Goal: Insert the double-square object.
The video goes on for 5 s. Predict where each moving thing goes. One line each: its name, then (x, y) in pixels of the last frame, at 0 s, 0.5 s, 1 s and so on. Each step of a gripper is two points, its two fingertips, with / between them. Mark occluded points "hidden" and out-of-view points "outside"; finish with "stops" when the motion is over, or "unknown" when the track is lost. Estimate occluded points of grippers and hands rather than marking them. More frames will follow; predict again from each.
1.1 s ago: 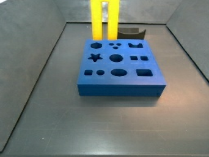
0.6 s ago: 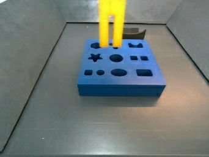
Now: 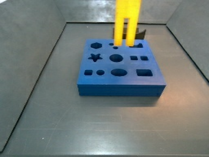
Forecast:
yellow double-square peg: (127, 15) (137, 20) (141, 23) (145, 27) (148, 30) (148, 31) (147, 31) (148, 32) (148, 32) (145, 35) (143, 39)
gripper: outside (146, 4)/(131, 4) (154, 14)/(139, 14) (161, 15)/(146, 16) (157, 19)/(142, 19) (156, 21)/(141, 21) (155, 19)/(141, 20) (156, 20)/(142, 21) (156, 20)/(142, 21) (155, 21)/(141, 21) (153, 22)/(139, 22)

